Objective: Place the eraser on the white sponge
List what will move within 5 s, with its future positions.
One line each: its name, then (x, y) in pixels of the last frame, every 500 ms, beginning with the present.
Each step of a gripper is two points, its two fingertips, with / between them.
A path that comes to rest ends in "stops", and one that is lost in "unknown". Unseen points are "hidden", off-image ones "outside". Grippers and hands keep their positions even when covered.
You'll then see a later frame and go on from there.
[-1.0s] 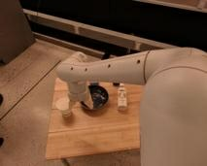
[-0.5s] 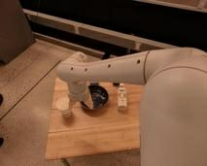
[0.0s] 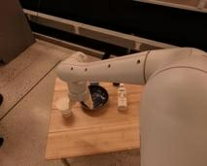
robot's right gripper: (71, 110)/(91, 108) (71, 110)/(91, 108) (71, 110)/(91, 108) (70, 105)/(91, 101) (64, 104)/(85, 98) (64, 104)/(85, 99) (71, 87)/(90, 84) (87, 77)/(104, 77) (93, 74)/(109, 75) (98, 69)/(113, 71) (102, 69)/(116, 72)

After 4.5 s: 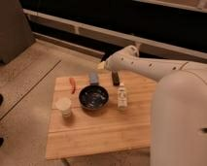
black eraser: (115, 79) (115, 79) (115, 79) (115, 79) (115, 79) (115, 78) (113, 73) (106, 69) (97, 67) (93, 69) (93, 76)
robot's right gripper: (98, 69)/(113, 71) (102, 69)/(116, 72) (107, 73)/(121, 74) (106, 76)/(119, 77) (108, 80)/(122, 81) (111, 81)/(117, 82) (112, 73)/(113, 73) (103, 68)/(104, 68) (94, 66)/(95, 66) (92, 74)/(94, 74) (93, 78)/(94, 78)

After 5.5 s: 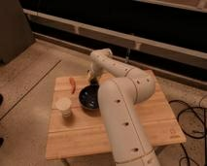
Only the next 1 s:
robot's right gripper: (92, 80)/(94, 80) (87, 80)/(100, 78) (86, 80)/(102, 78)

